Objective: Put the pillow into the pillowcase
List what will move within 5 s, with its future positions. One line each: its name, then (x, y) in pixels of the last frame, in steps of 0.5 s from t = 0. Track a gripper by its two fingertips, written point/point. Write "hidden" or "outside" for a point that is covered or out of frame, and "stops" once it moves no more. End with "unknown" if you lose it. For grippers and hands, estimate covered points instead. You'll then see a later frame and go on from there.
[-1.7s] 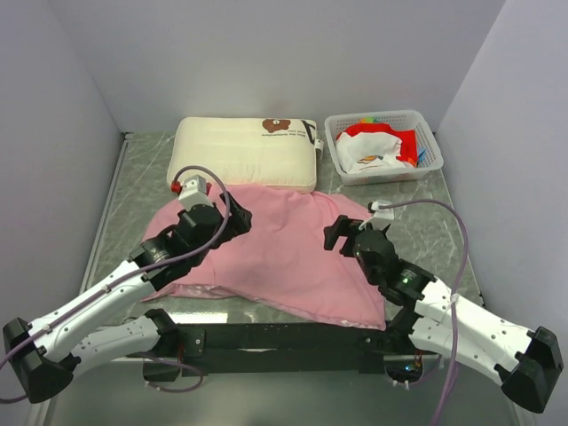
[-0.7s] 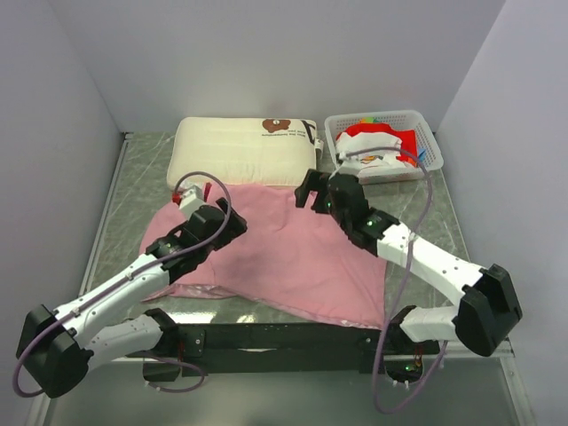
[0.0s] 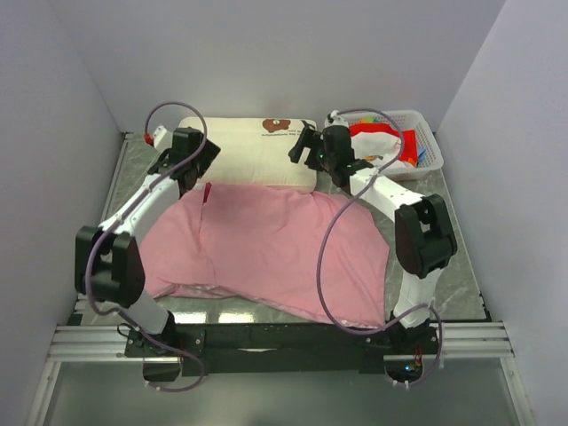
cream pillow with bear print: (244, 154) (244, 154) (244, 154) (238, 143) (229, 137) (203, 169) (186, 237) (174, 240) (166, 240) (166, 236) (169, 229)
robot's left gripper: (195, 174)/(213, 150) (169, 167)/(189, 148) (172, 165)/(193, 151) (186, 150)/(186, 150) (171, 100)/(171, 100) (128, 150)/(129, 150) (136, 208)/(163, 186) (199, 212)/(230, 204) (221, 223)/(251, 225) (226, 217)/(226, 217) (207, 200)/(207, 200)
robot's right gripper: (291, 153)/(314, 160) (292, 166)/(315, 173) (288, 161)/(310, 168) (293, 161)/(293, 161) (285, 150)/(285, 150) (254, 171)/(254, 171) (233, 234)/(236, 233) (263, 206)/(287, 205) (327, 212)/(352, 221) (348, 218)/(372, 231) (368, 225)/(368, 225)

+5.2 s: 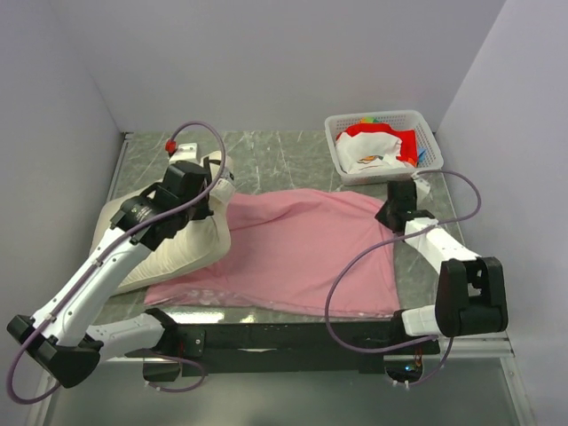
robot's left gripper: (204, 202)/(204, 202) (203, 204)/(203, 204) (195, 199)/(195, 199) (190, 196)/(190, 196) (190, 194)/(190, 194) (197, 194)/(197, 194) (197, 194)/(197, 194) (196, 194)/(196, 194) (198, 195)/(198, 195) (206, 192)/(206, 192) (211, 207)/(211, 207)
robot's right gripper: (385, 218)/(385, 218) (381, 209)/(405, 225) (289, 207)/(300, 208) (231, 213)/(240, 214) (229, 217)/(238, 218) (256, 224)/(256, 224) (237, 213)/(245, 214) (235, 221)/(243, 222) (265, 230)/(265, 230) (275, 221)/(275, 221) (265, 213)/(265, 213)

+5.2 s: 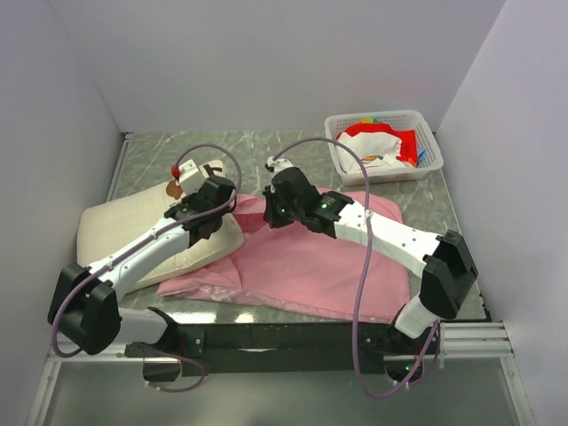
cream pillow with bear print: (157, 233) (160, 233) (169, 233) (170, 238) (171, 246) (172, 252) (176, 254) (188, 257) (197, 257) stops
pink pillowcase: (294, 255) (296, 255) (307, 257) (313, 259) (316, 260) (320, 261) (323, 260) (328, 260) (333, 259) stops
robot's left gripper: (212, 203)/(212, 203) (215, 196)/(215, 196) (232, 208)/(232, 208) (235, 227)/(235, 227) (239, 240)/(239, 240) (242, 250)/(242, 250) (243, 255)/(243, 255) (261, 255)/(261, 255) (263, 250)/(269, 250) (206, 239)/(234, 227) (234, 236)/(246, 233)
robot's right gripper: (266, 217)/(266, 217) (266, 218)/(266, 218) (266, 193)/(266, 193) (269, 203)/(269, 203) (273, 201)/(273, 201) (275, 201)/(275, 201) (275, 196)/(275, 196) (261, 190)/(261, 190) (265, 189)/(284, 187) (273, 183)/(298, 181) (268, 193)/(290, 187)

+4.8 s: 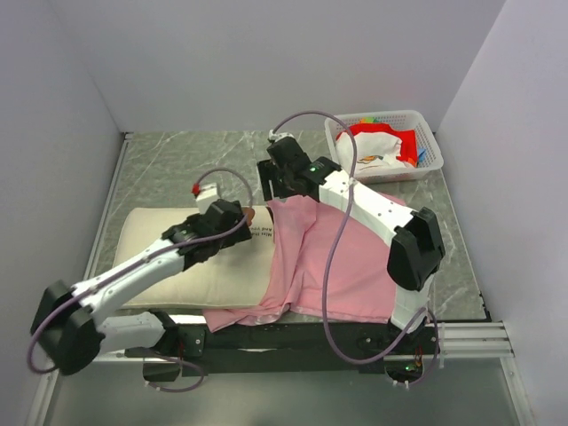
cream pillow with bear print: (195, 257) (198, 258) (200, 260) (201, 257) (201, 253) (202, 252) (202, 252) (204, 249) (212, 239) (223, 230) (227, 233)
pink pillowcase: (333, 259) (335, 259) (336, 261) (339, 258) (340, 254) (342, 253) (342, 253) (341, 253) (341, 252) (347, 249) (352, 251)
robot's left gripper: (217, 237)/(245, 229) (245, 238)/(245, 238) (247, 241)/(247, 241) (251, 243)/(251, 243) (262, 246)/(262, 246) (223, 233)/(252, 224) (141, 253)/(161, 225) (122, 270)/(135, 239) (152, 222)/(152, 222) (165, 217)/(165, 217) (169, 219)/(169, 219)
robot's right gripper: (266, 193)/(289, 188) (268, 190)/(289, 182) (281, 220)/(294, 213) (284, 204)/(284, 204) (270, 197)/(270, 197) (275, 184)/(298, 181) (275, 239)/(295, 237) (270, 246)/(291, 243) (265, 238)/(279, 236) (280, 245)/(290, 243) (286, 247)/(296, 245)

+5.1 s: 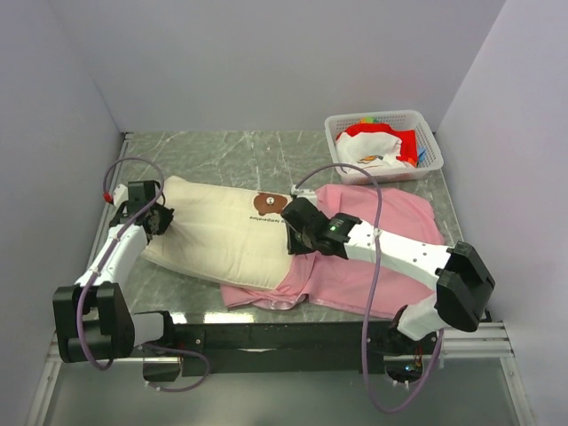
cream pillow with bear print: (227, 233) (231, 238) (233, 242) (233, 242) (233, 243) (236, 244) (237, 244) (238, 244) (245, 236) (241, 242) (240, 241)
pink pillowcase: (352, 251) (351, 258) stops
robot's left gripper: (169, 219)/(169, 219) (172, 214)/(172, 214) (179, 216)/(179, 216) (175, 216)/(179, 213) (210, 180)/(237, 171) (259, 207)/(274, 210) (273, 209)/(273, 209) (248, 206)/(276, 208) (255, 210)/(256, 210) (243, 203)/(243, 203) (237, 200)/(237, 200)
robot's right gripper: (289, 247)/(295, 246) (261, 247)/(261, 247) (256, 247)/(279, 240) (296, 208)/(318, 206) (302, 219)/(311, 219) (313, 220)/(319, 220) (304, 202)/(304, 202) (309, 215)/(320, 215) (308, 220)/(321, 220) (304, 193)/(319, 194) (296, 205)/(310, 203)

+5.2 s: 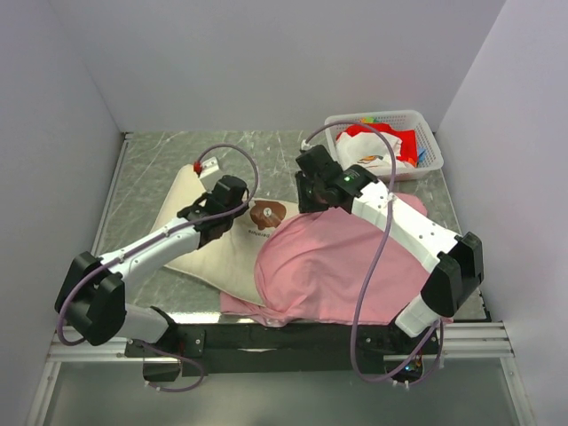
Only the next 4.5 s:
cream pillow with bear print: (239, 241) (240, 237) (245, 233) (248, 231) (250, 230) (251, 230) (251, 229) (251, 229) (251, 232) (259, 237)
pink pillowcase: (348, 262) (351, 259) (357, 251) (359, 248) (359, 247) (359, 247) (359, 247) (359, 247) (348, 259) (332, 266)
robot's left gripper: (237, 200)/(237, 200) (240, 200)/(241, 200) (243, 202)/(243, 202) (252, 190)/(253, 190) (248, 194)/(254, 189) (193, 225)/(214, 203) (207, 259)/(219, 248) (216, 245)/(216, 245) (216, 238)/(216, 238) (225, 212)/(225, 212)
robot's right gripper: (301, 209)/(308, 208) (285, 190)/(285, 190) (267, 180)/(269, 180) (280, 186)/(304, 186) (270, 272)/(285, 267) (275, 280)/(286, 277) (279, 281)/(290, 278) (284, 281)/(296, 278) (258, 260)/(258, 260) (247, 234)/(247, 234)

